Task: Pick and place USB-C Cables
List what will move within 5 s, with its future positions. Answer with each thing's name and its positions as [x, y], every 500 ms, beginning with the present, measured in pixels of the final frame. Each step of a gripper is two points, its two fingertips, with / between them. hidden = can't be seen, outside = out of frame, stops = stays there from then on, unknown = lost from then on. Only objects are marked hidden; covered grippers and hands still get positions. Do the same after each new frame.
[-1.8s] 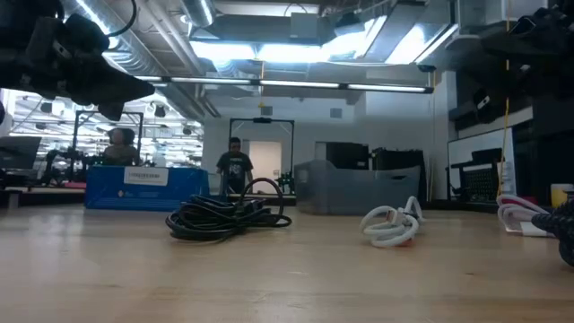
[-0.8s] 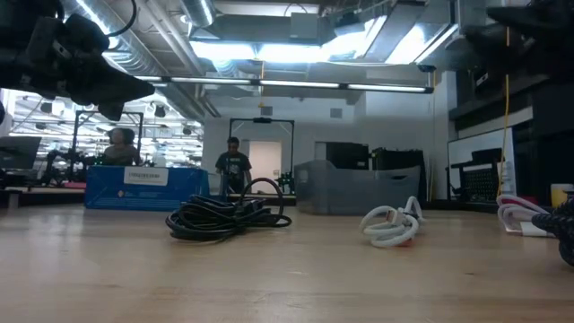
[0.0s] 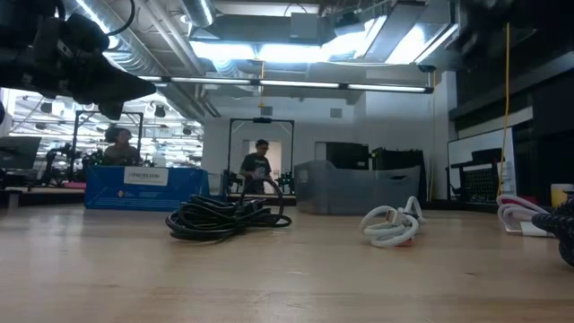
white and pink coiled cable: [527, 215] [527, 215] [528, 217] [482, 184] [385, 118] [371, 154] [358, 190] [352, 205] stops
right gripper: [456, 49]/[474, 20] [491, 143]/[526, 147] [514, 203]/[534, 211] [459, 181]/[465, 183] [350, 95]/[359, 98] [340, 97]/[363, 105] [330, 100]/[367, 113] [343, 135]/[381, 146] [370, 192]/[402, 198] [387, 219]/[411, 221] [396, 224]/[413, 227]

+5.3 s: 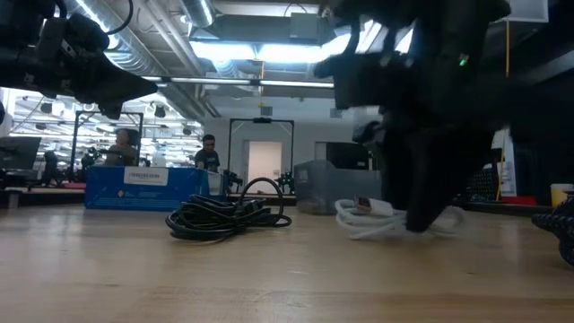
white coiled cable: [398, 219] [356, 183] [379, 114] [359, 145] [357, 194] [358, 201] stops
dark braided cable: [561, 230] [561, 230] [561, 230] [561, 230] [561, 230] [561, 230] [561, 230] [564, 208] [485, 172] [386, 139] [361, 153]
right gripper: [403, 228]/[414, 231] [354, 192]/[360, 194] [377, 119]/[383, 121] [355, 145]/[361, 146] [349, 131]/[355, 131] [456, 125]/[469, 131] [540, 171]/[562, 176] [569, 214]/[572, 218] [491, 183]/[498, 186] [385, 150]/[392, 152] [352, 162]/[358, 162]

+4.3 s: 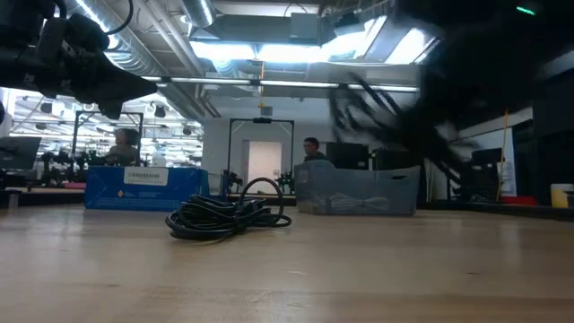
dark braided cable: [401, 131] [370, 148] [357, 154] [358, 149] [356, 170] [355, 187] stops
black bundled cable: [224, 211] [224, 211] [224, 211] [224, 211] [224, 211] [224, 211] [224, 211] [224, 211] [224, 211] [214, 210] [200, 155]
right gripper: [404, 144]/[411, 146] [365, 158]/[371, 159] [341, 163]/[347, 164] [344, 154]/[351, 156] [347, 160]/[353, 162] [344, 161]/[350, 163] [296, 125]/[306, 133] [229, 98]/[236, 114] [230, 168]/[241, 175] [232, 209]/[240, 213] [218, 162]/[225, 165]

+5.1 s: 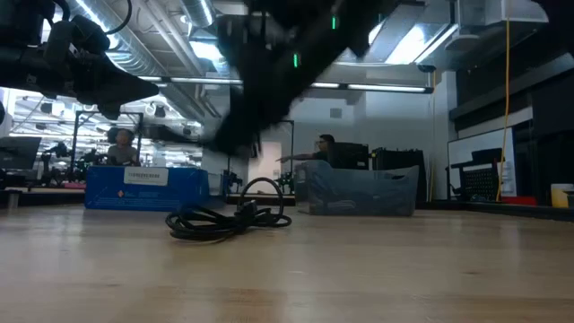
black bundled cable: [197, 142] [325, 111] [362, 128] [355, 171] [355, 181] stops
black looped cable: [230, 217] [230, 217] [230, 217] [230, 217] [230, 217] [230, 217] [230, 217] [232, 214] [231, 214] [280, 202] [328, 190]
right gripper: [213, 148]/[222, 152] [333, 112]/[340, 113] [367, 131]/[373, 132] [355, 157]/[361, 155] [308, 109]/[314, 119] [283, 64]/[286, 42] [242, 130]/[246, 127] [220, 211]/[235, 231] [240, 224]/[251, 229] [282, 190]/[291, 194] [325, 156]/[330, 160]

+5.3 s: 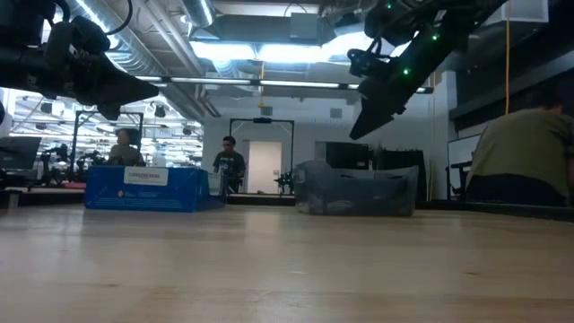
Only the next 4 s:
right gripper: [350, 135]/[354, 139] [384, 101]/[383, 116] [419, 67]/[411, 93] [450, 70]/[455, 84] [449, 65]/[466, 57] [455, 67]/[472, 61] stops

